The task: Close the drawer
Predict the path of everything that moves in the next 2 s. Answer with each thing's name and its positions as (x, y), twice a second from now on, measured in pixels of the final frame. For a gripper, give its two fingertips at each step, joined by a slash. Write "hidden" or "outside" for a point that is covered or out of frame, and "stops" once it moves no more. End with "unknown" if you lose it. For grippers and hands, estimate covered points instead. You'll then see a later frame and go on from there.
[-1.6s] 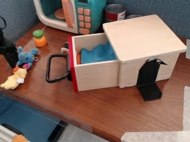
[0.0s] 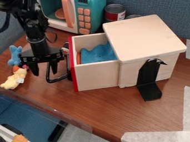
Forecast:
wooden drawer with red front: (97, 62) (99, 62) (109, 62) (125, 59) (136, 57)
black robot gripper: (37, 76)/(55, 74) (48, 77)/(55, 76) (59, 80)/(65, 79) (76, 75)/(82, 74) (87, 73)/(94, 72)

